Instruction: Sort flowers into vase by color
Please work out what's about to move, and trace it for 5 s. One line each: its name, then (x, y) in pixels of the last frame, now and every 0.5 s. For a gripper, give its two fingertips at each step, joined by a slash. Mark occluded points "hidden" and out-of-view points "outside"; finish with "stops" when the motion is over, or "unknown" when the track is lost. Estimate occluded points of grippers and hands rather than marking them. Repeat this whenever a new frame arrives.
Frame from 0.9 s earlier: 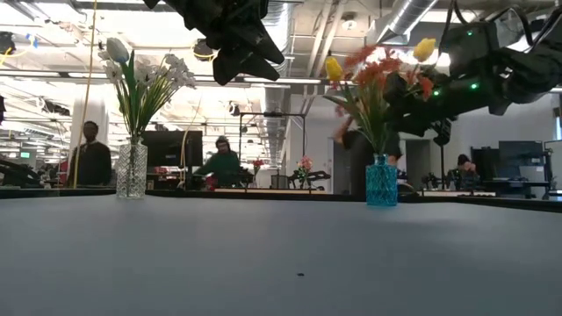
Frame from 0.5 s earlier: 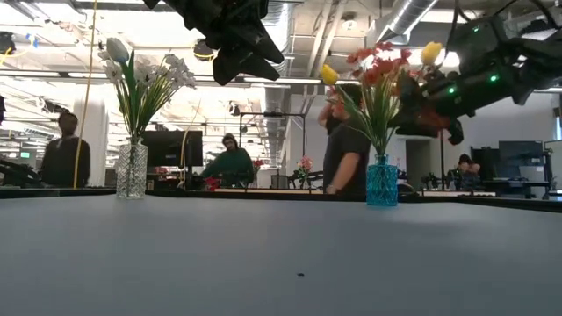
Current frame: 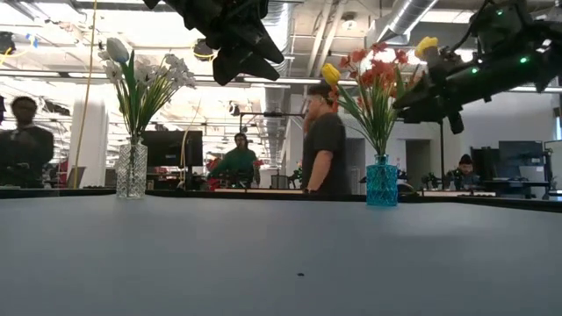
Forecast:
robot's left gripper: (277, 76)/(281, 62) (277, 72)/(280, 56) (265, 33)/(267, 18) (236, 1)/outside (201, 43)/(200, 27) (178, 79)/(176, 63) (168, 89)/(167, 73) (166, 102)/(166, 87) (156, 133)/(157, 121) (150, 146)/(150, 136) (150, 146)/(150, 136)
robot's right gripper: (391, 107)/(396, 117) (412, 103)/(415, 112) (421, 60)/(418, 76) (418, 11)/(414, 18) (393, 49)/(393, 49) (412, 92)/(412, 92) (434, 112)/(434, 112) (437, 108)/(437, 109) (431, 120)/(431, 121) stops

